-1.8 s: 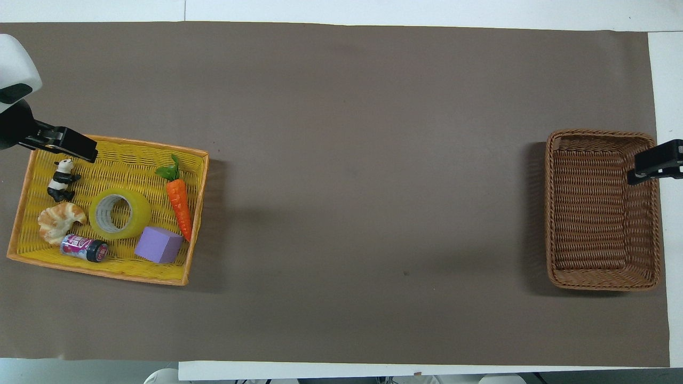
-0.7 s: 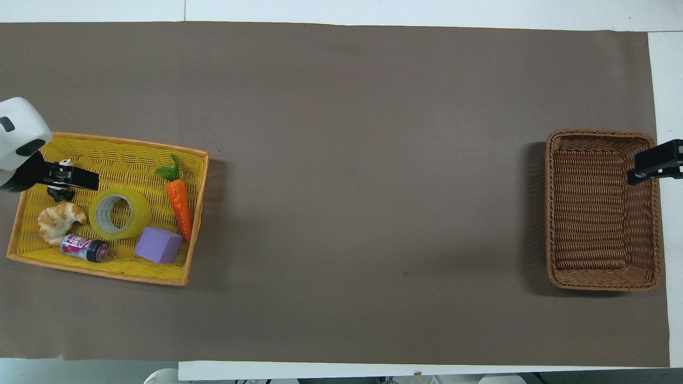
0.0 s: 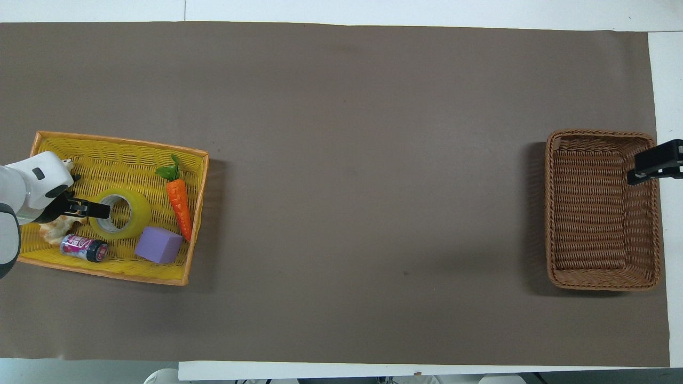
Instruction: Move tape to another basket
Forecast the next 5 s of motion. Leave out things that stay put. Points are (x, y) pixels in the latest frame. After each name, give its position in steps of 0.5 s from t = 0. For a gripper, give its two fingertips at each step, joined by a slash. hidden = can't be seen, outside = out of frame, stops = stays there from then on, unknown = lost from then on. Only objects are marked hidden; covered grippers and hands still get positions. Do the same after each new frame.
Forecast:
yellow tape roll: (120, 213) (120, 213) (120, 213) (120, 213) (120, 213) (121, 214) (113, 209) (196, 183) (326, 209) (339, 215) (349, 218)
robot's left gripper: (102, 211)/(60, 205) (110, 206)/(71, 202) (110, 210)/(82, 207) (113, 216)/(86, 213) (115, 220)/(91, 217) (116, 220)/(97, 218) (103, 210)/(94, 209) (179, 184)/(170, 185) (311, 212)/(301, 214) (327, 222)/(316, 223) (334, 220)/(324, 221)
robot's right gripper: (682, 187)/(626, 178) (682, 187)/(626, 178) (682, 187)/(626, 178) (682, 187)/(626, 178) (682, 187)/(626, 178) (682, 187)/(626, 178) (682, 187)/(626, 178) (682, 187)/(626, 178) (682, 187)/(626, 178) (680, 187)/(624, 178) (624, 160)/(584, 155)

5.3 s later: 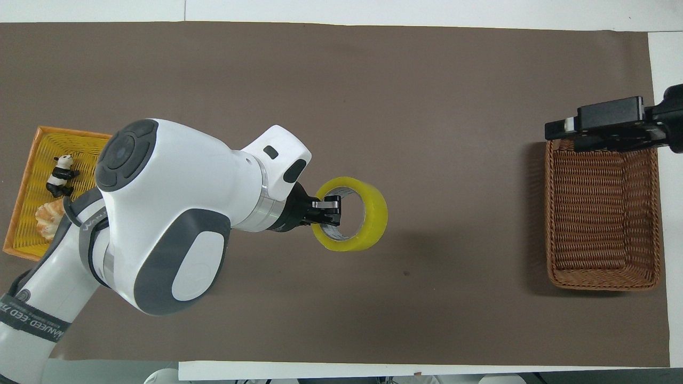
yellow tape roll: (350, 214) (350, 213) (350, 213) (350, 212) (350, 212) (350, 212) (350, 212) (350, 212) (352, 212) (375, 208) (510, 191)
robot's left gripper: (334, 217)/(324, 218) (334, 217)/(324, 218) (335, 216)/(325, 217) (335, 215)/(325, 216) (335, 214)/(325, 216) (335, 214)/(325, 216) (335, 214)/(325, 216) (336, 215)/(325, 217) (342, 208)/(317, 212) (230, 181)/(180, 190) (58, 160)/(6, 158)
robot's right gripper: (575, 145)/(551, 133) (528, 137)/(520, 114) (437, 130)/(420, 109) (422, 160)/(403, 144) (403, 191)/(380, 181) (393, 205)/(368, 199) (387, 206)/(362, 202) (378, 208)/(362, 205) (380, 208)/(365, 206) (402, 203)/(387, 201) (534, 189)/(527, 187)

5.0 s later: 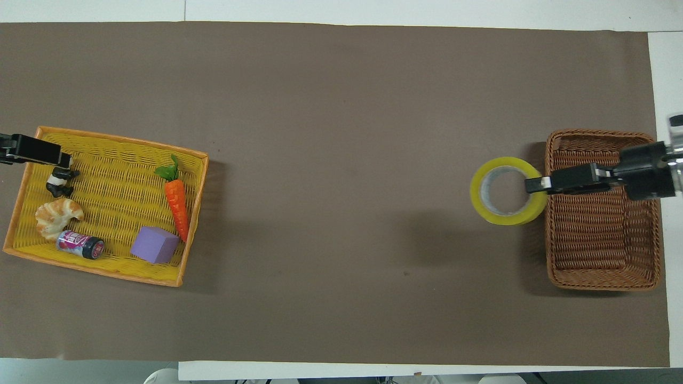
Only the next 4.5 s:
yellow tape roll: (509, 191) (606, 199) (603, 208) (597, 210) (606, 207) stops
robot's left gripper: (59, 160)/(6, 158) (46, 161)/outside (51, 161)/outside (42, 163)/outside (65, 157)/(7, 147) (69, 154)/(14, 144) (65, 152)/(9, 142) (58, 150)/outside stops
robot's right gripper: (533, 189)/(525, 187) (616, 194)/(614, 195) (610, 204)/(608, 206) (603, 203)/(600, 206) (612, 198)/(605, 205) (645, 177)/(630, 192) outside/(657, 175) outside outside outside/(670, 176)

